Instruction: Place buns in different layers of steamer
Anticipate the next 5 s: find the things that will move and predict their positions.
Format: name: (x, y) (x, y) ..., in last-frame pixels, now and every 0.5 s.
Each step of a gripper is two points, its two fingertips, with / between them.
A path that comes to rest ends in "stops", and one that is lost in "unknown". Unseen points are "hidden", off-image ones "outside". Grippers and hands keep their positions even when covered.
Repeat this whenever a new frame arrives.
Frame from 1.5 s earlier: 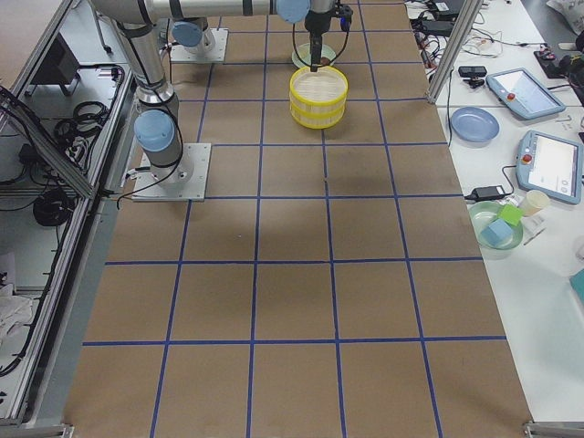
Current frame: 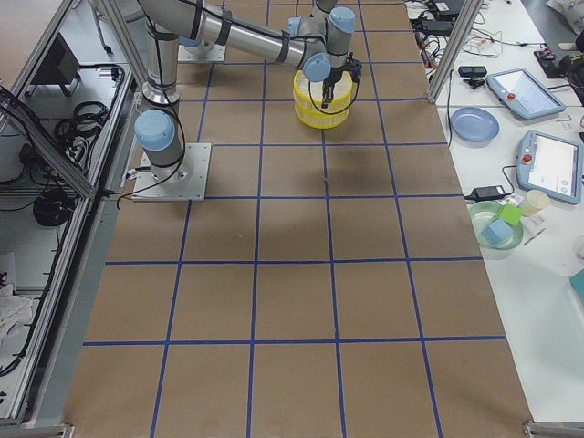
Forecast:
yellow steamer top layer: (322, 90) (324, 89) (327, 97) (329, 122) (330, 134) (330, 125) (330, 115) (330, 103) (329, 86) stops
left gripper (near arm): (326, 108)/(326, 103) (327, 107)/(327, 103) (328, 115)/(328, 111) (331, 140)/(331, 137) (332, 152)/(332, 149) (332, 143)/(332, 139) (332, 133)/(332, 129) (331, 121)/(331, 118) (329, 106)/(329, 102) stops
right gripper (far arm): (310, 53)/(310, 47) (312, 47)/(312, 42) (315, 47)/(315, 41) (320, 56)/(320, 51) (325, 62)/(325, 56) (326, 61)/(326, 55) (328, 61)/(328, 54) (329, 57)/(329, 51) (326, 48)/(326, 43) (326, 49)/(326, 43) (326, 54)/(326, 48)

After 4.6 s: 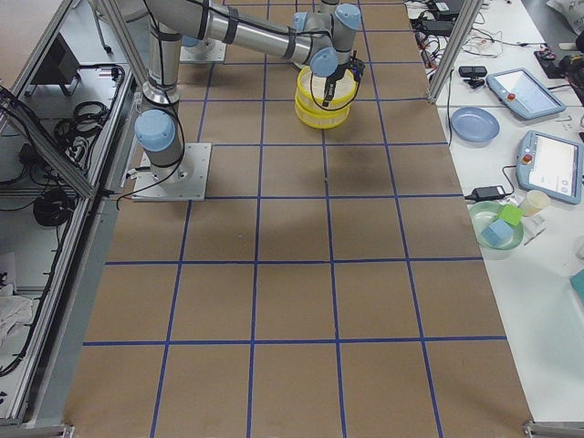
brown bun: hidden hidden hidden hidden hidden (330, 42) hidden hidden hidden (314, 76) (314, 76)
left gripper (near arm): (327, 107)/(327, 103) (326, 108)/(326, 103) (325, 110)/(325, 103) (323, 100)/(323, 93) (319, 78)/(319, 72) (315, 56)/(315, 51) (324, 60)/(324, 55) (324, 63)/(324, 57) (322, 64)/(322, 59) stops

